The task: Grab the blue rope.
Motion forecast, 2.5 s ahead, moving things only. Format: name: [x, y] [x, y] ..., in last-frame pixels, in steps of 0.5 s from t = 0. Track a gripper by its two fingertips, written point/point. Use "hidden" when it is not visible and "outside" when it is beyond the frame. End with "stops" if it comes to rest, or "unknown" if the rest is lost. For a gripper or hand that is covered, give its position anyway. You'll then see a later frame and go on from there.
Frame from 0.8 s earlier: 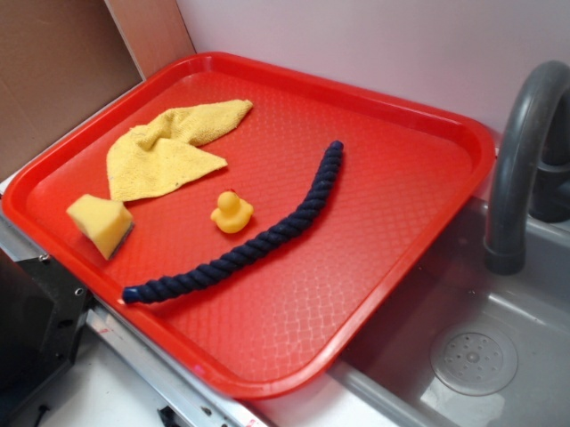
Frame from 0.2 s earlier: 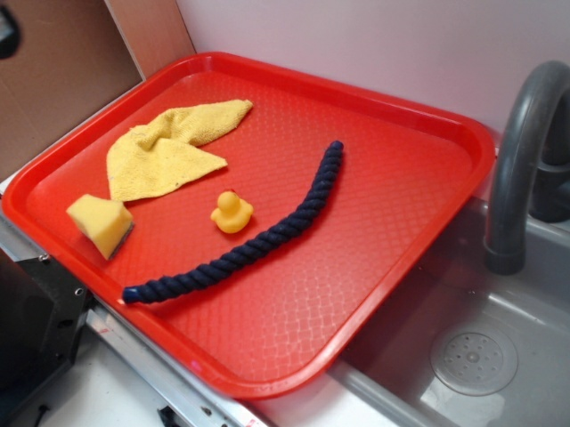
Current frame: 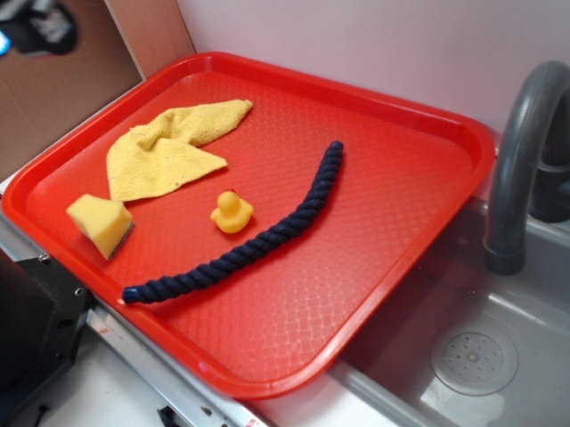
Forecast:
dark blue twisted rope: [258, 246] [258, 246] [258, 246] [258, 246] [259, 244] [204, 214]
black robot gripper: [0, 56]/[25, 54] [142, 104]/[191, 105] [247, 153]/[308, 159] [286, 195]/[341, 207] [300, 197]/[333, 205] [248, 149]/[269, 153]

